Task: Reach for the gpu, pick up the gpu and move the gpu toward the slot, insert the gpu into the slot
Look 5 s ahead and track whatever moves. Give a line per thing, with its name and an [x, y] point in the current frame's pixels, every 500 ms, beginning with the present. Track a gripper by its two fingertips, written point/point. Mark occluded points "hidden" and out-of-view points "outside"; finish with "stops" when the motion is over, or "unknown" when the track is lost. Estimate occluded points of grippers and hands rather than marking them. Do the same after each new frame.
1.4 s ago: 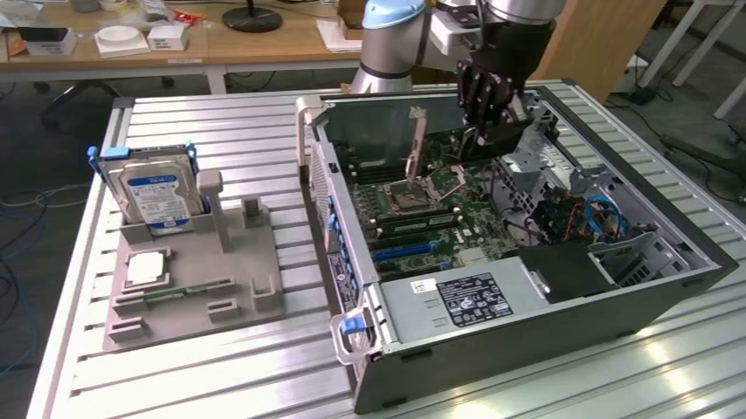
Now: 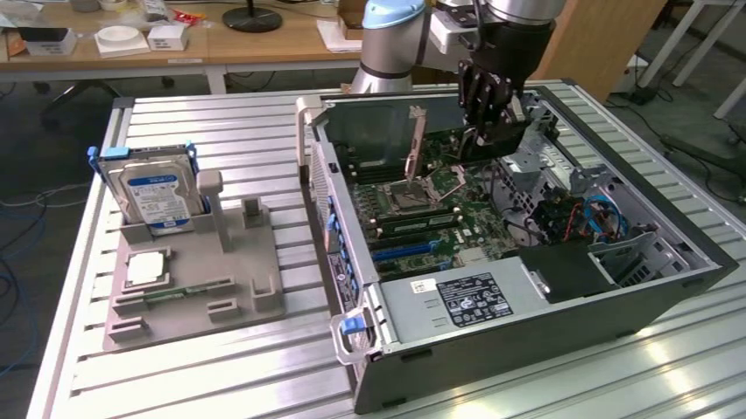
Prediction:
graphics card with metal bracket: [465, 143] [464, 146] [462, 149] [461, 150] [460, 150] [459, 151] [457, 152] [455, 156] [453, 163] [451, 169] [449, 174]
gripper: [467, 148]/[473, 157] [466, 151]/[472, 160] [464, 156]/[470, 165] [464, 156]/[470, 165] [464, 156]/[470, 165] [458, 157]/[463, 166] [458, 157]/[463, 166] [456, 161]/[462, 171] [455, 166]/[460, 175] [453, 171]/[458, 180] [452, 176]/[457, 185]

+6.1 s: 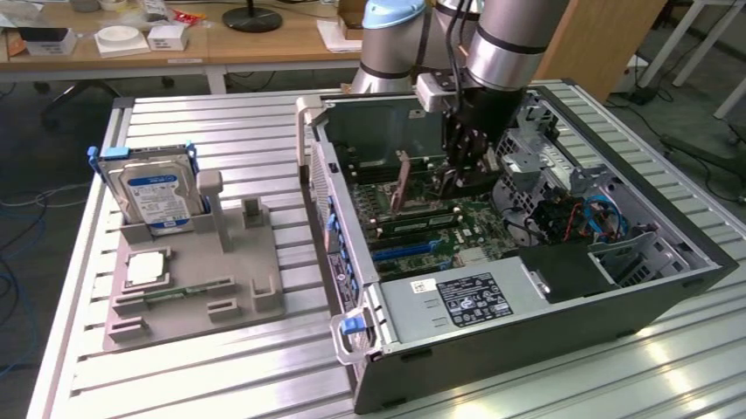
graphics card with metal bracket: [444, 185] [443, 187] [439, 189] [432, 192] [429, 194] [426, 197] [423, 199] [422, 201] [423, 203] [424, 207] [423, 211]
gripper: [448, 186]/[453, 195] [447, 188]/[452, 197] [443, 189]/[448, 198] [434, 191]/[439, 200] [426, 193]/[431, 202] [422, 195]/[426, 204] [423, 198]/[427, 207] [424, 201]/[428, 211] [425, 204]/[429, 214] [426, 207]/[430, 217] [425, 210]/[430, 220]

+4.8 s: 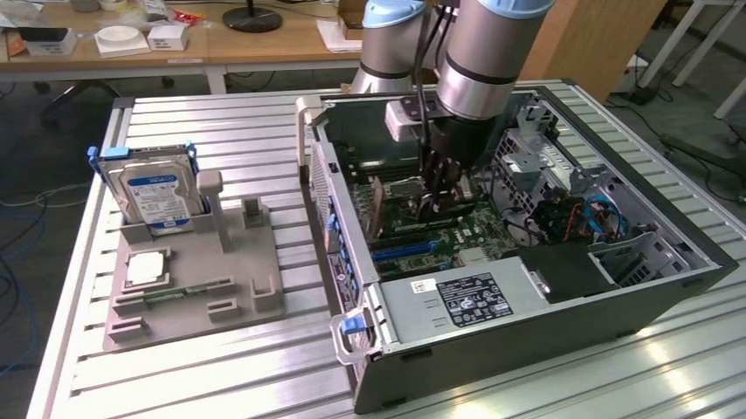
graphics card with metal bracket: [424, 209] [421, 212] [418, 215] [416, 217] [415, 220] [414, 222] [411, 224] [408, 227] [405, 228] stops
gripper: [426, 209]/[431, 219] [422, 211]/[426, 221] [421, 214]/[425, 224] [419, 216]/[423, 226] [415, 219]/[420, 229] [415, 222]/[419, 232] [412, 224]/[416, 234] [408, 227]/[412, 237] [405, 228]/[409, 238] stops

